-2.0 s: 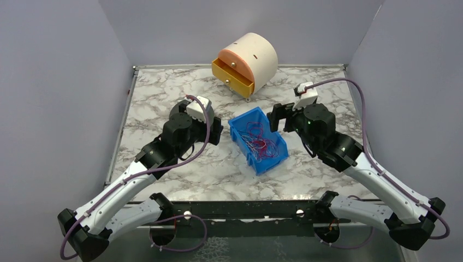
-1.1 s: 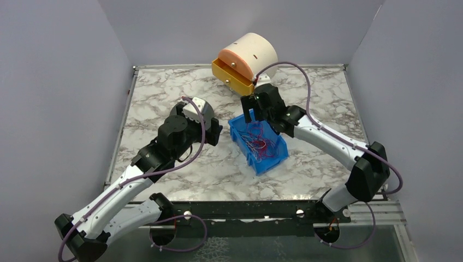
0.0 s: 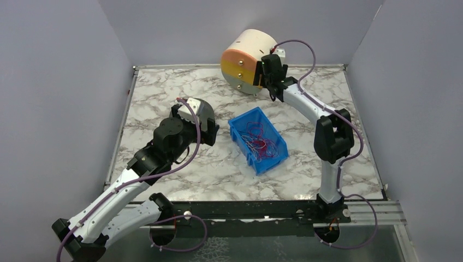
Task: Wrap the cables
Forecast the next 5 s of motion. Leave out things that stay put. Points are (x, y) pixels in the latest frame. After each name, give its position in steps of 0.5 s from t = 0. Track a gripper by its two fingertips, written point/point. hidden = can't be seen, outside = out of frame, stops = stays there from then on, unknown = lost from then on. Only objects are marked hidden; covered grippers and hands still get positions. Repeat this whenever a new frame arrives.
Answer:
blue bin of wires: (258, 140) (258, 140) (258, 140) (258, 140) (258, 135) (263, 128) (266, 120) stops
thin black cable: (257, 139) (257, 139) (257, 139) (257, 139) (256, 134) (261, 127) (265, 118) stops
robot's left gripper: (196, 117)/(218, 125) (196, 117)/(218, 126) (199, 118)/(221, 127) (200, 119)/(221, 128) (200, 119)/(221, 128) (199, 119)/(221, 128) (199, 119)/(221, 128) (199, 120)/(220, 127) (190, 114)/(210, 115) (193, 112)/(198, 112) (193, 117)/(193, 117)
robot's right gripper: (259, 78)/(275, 80) (261, 93)/(277, 94) (265, 117)/(280, 116) (267, 129)/(277, 128) (272, 127)/(272, 127) (279, 118)/(280, 118) (282, 112)/(284, 112) (277, 106)/(290, 106) (263, 111)/(276, 109) (265, 120)/(276, 117) (266, 123)/(277, 120)

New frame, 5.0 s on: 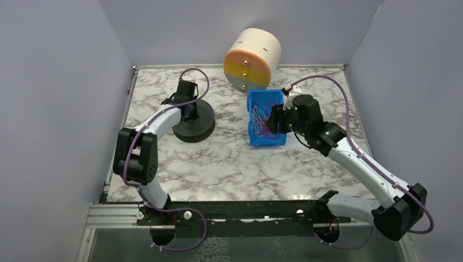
black cable spool: (193, 121) (195, 122) (207, 130) (219, 136) stops
thin black cable: (265, 117) (265, 117) (265, 117) (265, 117) (265, 117) (265, 117) (265, 117) (265, 117) (265, 116) (266, 109) (267, 96)
robot's left gripper: (192, 117)/(192, 117) (196, 119)/(196, 119) (213, 128)/(213, 128) (224, 135)/(224, 135) (215, 123)/(223, 125) (207, 119)/(221, 124) (204, 121)/(221, 127) stops
robot's right gripper: (266, 123)/(277, 120) (266, 124)/(277, 121) (268, 126)/(279, 123) (270, 128)/(281, 125) (269, 124)/(280, 122) (262, 111)/(271, 109) (263, 105)/(271, 103) (258, 108)/(266, 106) (261, 108)/(261, 108) (264, 97)/(264, 97) (271, 83)/(271, 83)

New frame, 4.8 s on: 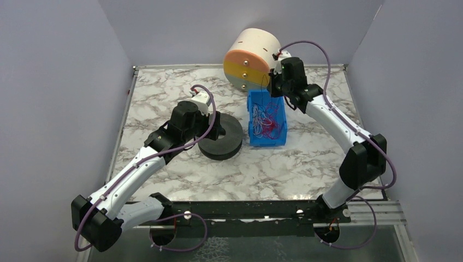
thin black cable: (267, 101) (267, 87) (264, 79) (258, 98) (254, 105) (246, 107) (237, 110) (236, 114) (252, 116) (263, 134) (258, 159)
robot's left gripper: (203, 121)/(221, 127) (202, 121)/(220, 126) (205, 121)/(222, 127) (214, 122)/(228, 135) (228, 135)/(235, 146) (232, 125)/(234, 134) (233, 121)/(233, 125) (233, 124)/(233, 124) (239, 134)/(239, 134) (237, 148)/(237, 148) (232, 160)/(232, 160)
robot's right gripper: (268, 88)/(268, 88) (277, 72)/(277, 72) (279, 62)/(279, 62) (273, 82)/(273, 82) (270, 91)/(270, 91) (263, 86)/(263, 86) (250, 87)/(250, 87) (246, 90)/(246, 90) (264, 92)/(264, 92) (284, 108)/(284, 108) (289, 129)/(292, 129)

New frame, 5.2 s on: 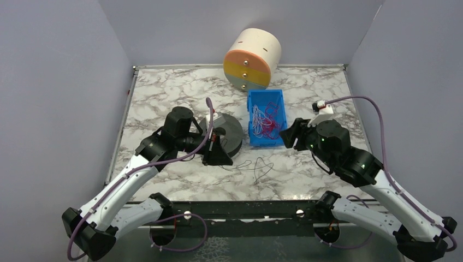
thin black cable: (252, 169) (248, 169) (248, 169) (248, 169) (248, 169) (248, 168) (251, 164) (264, 158) (275, 158) (282, 161) (285, 166)
robot's left gripper: (233, 163)/(233, 163) (238, 168)/(238, 168) (239, 168)/(239, 168) (240, 167)/(240, 167) (241, 169)/(241, 169) (241, 171)/(241, 171) (242, 175)/(242, 175) (238, 167)/(242, 173) (228, 144)/(239, 154) (221, 140)/(236, 149) (221, 141)/(235, 153)
robot's right gripper: (281, 132)/(292, 131) (257, 141)/(267, 133) (244, 166)/(248, 158) (232, 173)/(235, 165) (225, 167)/(229, 161) (237, 146)/(237, 146) (253, 132)/(253, 132) (263, 132)/(263, 132) (280, 130)/(280, 130) (282, 139)/(282, 139) (284, 150)/(284, 150)

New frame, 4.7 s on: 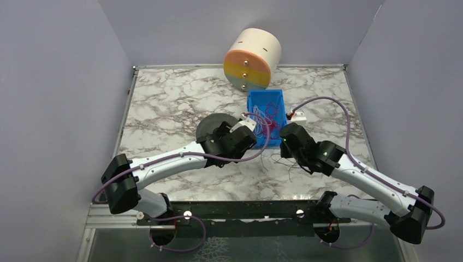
thin black cable: (284, 162) (286, 168) (286, 172) (286, 173) (285, 169) (285, 163) (283, 159) (278, 158) (273, 158) stops
robot's left gripper: (220, 140)/(234, 150) (222, 142)/(234, 153) (226, 142)/(233, 151) (227, 140)/(228, 142) (225, 131)/(225, 131) (226, 131)/(226, 131) (219, 135)/(219, 135) (213, 137)/(213, 137) (216, 133)/(216, 133) (216, 141)/(220, 143) (212, 137)/(222, 142)
robot's right gripper: (282, 145)/(282, 145) (285, 152)/(285, 152) (284, 158)/(284, 158) (285, 159)/(285, 159) (284, 156)/(284, 156) (278, 138)/(278, 138) (271, 130)/(271, 130) (261, 127)/(261, 127) (254, 131)/(254, 131) (250, 131)/(250, 131) (248, 130)/(248, 130)

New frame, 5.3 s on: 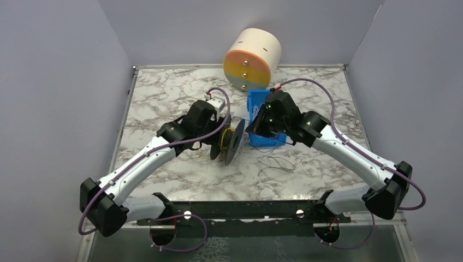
black cable spool: (228, 140) (228, 140) (228, 140) (228, 140) (228, 140) (229, 141) (227, 142) (223, 144) (219, 145) (218, 145) (216, 143)
robot's left gripper: (209, 133)/(220, 137) (206, 127)/(219, 131) (210, 126)/(224, 131) (213, 129)/(225, 134) (218, 133)/(222, 135) (219, 133)/(219, 133) (219, 133)/(219, 133) (215, 133)/(215, 133) (211, 136)/(211, 136) (209, 135)/(209, 135) (207, 133)/(207, 133)
robot's right gripper: (248, 130)/(248, 130) (245, 128)/(245, 128) (241, 129)/(241, 129) (240, 130)/(240, 130) (239, 131)/(239, 131) (239, 133)/(239, 133) (241, 129)/(245, 130) (245, 132)/(257, 128) (244, 151)/(254, 140) (241, 158)/(249, 148) (254, 143)/(254, 143)

